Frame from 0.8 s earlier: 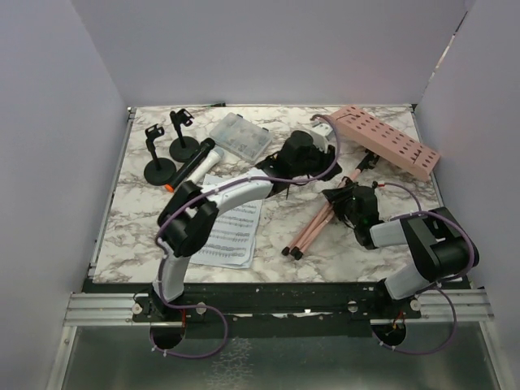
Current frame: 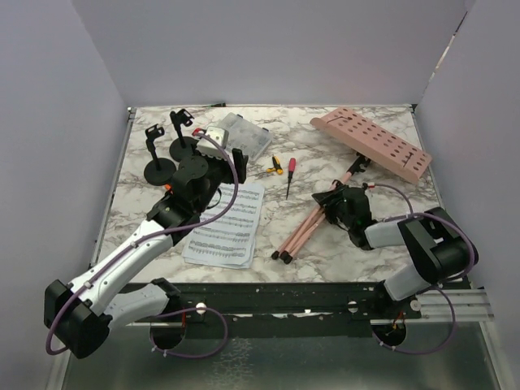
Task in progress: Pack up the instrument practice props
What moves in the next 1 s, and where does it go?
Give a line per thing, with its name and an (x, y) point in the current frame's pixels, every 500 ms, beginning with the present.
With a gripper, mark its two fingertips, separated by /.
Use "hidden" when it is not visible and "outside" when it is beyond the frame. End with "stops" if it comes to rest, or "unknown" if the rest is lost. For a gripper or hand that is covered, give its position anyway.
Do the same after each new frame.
robot's left gripper: (223, 150)/(247, 156) (192, 162)/(225, 166) (151, 186)/(186, 182)
robot's right gripper: (314, 196)/(319, 205) (325, 200)/(339, 219) (365, 189)/(385, 205)

